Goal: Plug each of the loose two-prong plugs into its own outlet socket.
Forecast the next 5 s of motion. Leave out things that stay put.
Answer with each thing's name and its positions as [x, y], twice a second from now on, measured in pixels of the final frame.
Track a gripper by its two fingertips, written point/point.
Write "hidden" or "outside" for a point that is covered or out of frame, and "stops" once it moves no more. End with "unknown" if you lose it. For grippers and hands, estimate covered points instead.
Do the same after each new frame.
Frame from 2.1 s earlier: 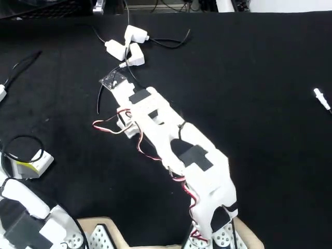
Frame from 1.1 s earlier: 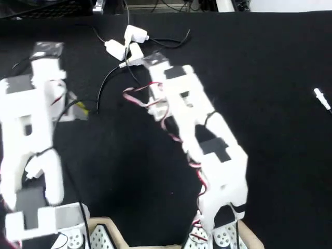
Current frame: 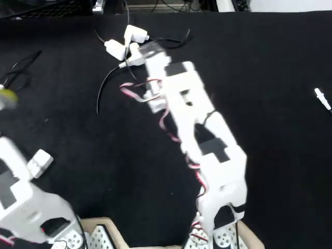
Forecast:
right gripper: [158, 101]/[164, 98] [92, 139]/[96, 133] [63, 142]/[67, 135] [47, 167]/[51, 157] [37, 183]/[41, 169] [37, 179]/[45, 162] [39, 172]/[46, 154] [42, 174]/[41, 155] [46, 175]/[36, 156] [49, 172]/[36, 155] [50, 169]/[36, 155]

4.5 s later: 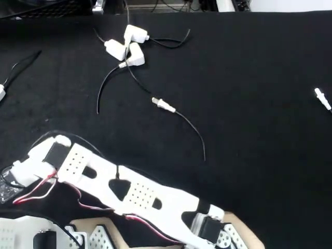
white outlet socket with black cord: hidden hidden [41, 164] hidden hidden hidden hidden [90, 123] [120, 120] stops
right gripper: [49, 172]/[36, 155] [50, 169]/[36, 155] [47, 172]/[37, 154] [47, 171]/[37, 155] [53, 165]/[44, 151] [57, 161]/[49, 148] [61, 155]/[54, 142] [91, 130]/[88, 116] [119, 128]/[118, 112] [123, 90]/[128, 77] [188, 105]/[199, 100]

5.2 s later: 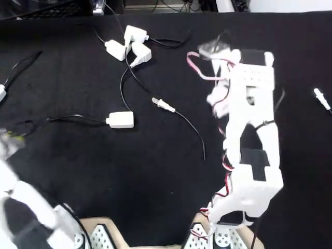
white two-prong plug with black cord: [164, 105] [164, 105] hidden [164, 105] hidden hidden [148, 119] hidden hidden hidden hidden
left gripper: [25, 140]/[0, 145] [130, 103]/[99, 99] [167, 111]/[142, 104] [181, 106]/[157, 100] [178, 105]/[158, 100] [168, 108]/[157, 104] [173, 107]/[155, 103] [176, 109]/[153, 104] [171, 114]/[151, 111] [167, 119]/[150, 117] [171, 109]/[158, 106]
right gripper: [213, 112]/[227, 109] [214, 125]/[227, 122] [232, 127]/[245, 131] [235, 130]/[247, 135] [233, 130]/[245, 135] [232, 129]/[244, 135] [230, 128]/[242, 133] stops

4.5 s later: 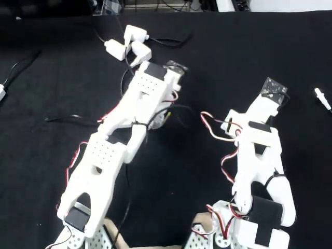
white two-prong plug with black cord: hidden hidden hidden [138, 88] [129, 109] [131, 108] hidden [135, 113] [136, 113] hidden hidden
left gripper: [167, 119]/[150, 117] [171, 109]/[158, 106] [175, 99]/[166, 95] [139, 96]/[131, 93] [132, 114]/[125, 109] [133, 113]/[125, 107] [137, 115]/[130, 110] [138, 118]/[131, 114] [138, 118]/[131, 113] [141, 120]/[135, 114] [140, 120]/[135, 115]
right gripper: [230, 128]/[242, 132] [230, 128]/[242, 132] [230, 128]/[242, 132] [214, 118]/[227, 120] [183, 108]/[198, 105] [159, 114]/[173, 106] [142, 124]/[156, 112] [143, 119]/[156, 108] [145, 119]/[156, 108] [146, 119]/[155, 110] [150, 116]/[157, 110]

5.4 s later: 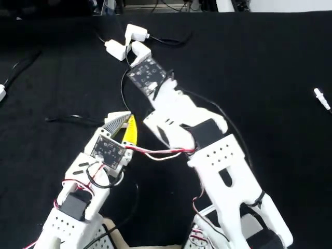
white two-prong plug with black cord: hidden [158, 93] hidden hidden hidden hidden [150, 133] [150, 133] [150, 133] hidden hidden
left gripper: [133, 115]/[130, 113] [98, 107]/[94, 106] [108, 111]/[89, 109] [108, 111]/[89, 109] [108, 111]/[89, 109] [109, 112]/[89, 109] [109, 114]/[90, 112] [123, 118]/[105, 115] [143, 127]/[123, 121] [157, 134]/[137, 132] [158, 128]/[138, 129]
right gripper: [154, 116]/[160, 110] [157, 104]/[164, 102] [157, 107]/[164, 104] [156, 99]/[163, 97] [155, 105]/[162, 102] [142, 117]/[150, 114] [153, 110]/[164, 106] [199, 116]/[211, 114] [214, 132]/[226, 133] stops

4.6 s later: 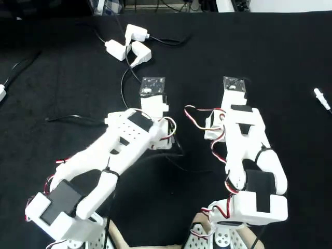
white two-prong plug with black cord: hidden hidden [150, 133] hidden hidden hidden hidden hidden hidden [148, 102] [147, 107]
left gripper: [159, 136]/[140, 134] [158, 126]/[138, 127] [156, 116]/[135, 121] [161, 117]/[139, 123] [168, 121]/[144, 128] [165, 121]/[143, 130] [162, 122]/[143, 129] [153, 125]/[144, 127] [153, 110]/[144, 110] [153, 105]/[144, 102] [153, 109]/[143, 105]
right gripper: [213, 132]/[226, 133] [213, 132]/[226, 133] [213, 132]/[226, 133] [213, 132]/[226, 133] [213, 132]/[226, 133] [213, 132]/[226, 133] [213, 132]/[226, 133] [214, 131]/[227, 133] [219, 130]/[232, 132] [221, 128]/[233, 129] [218, 125]/[231, 127]

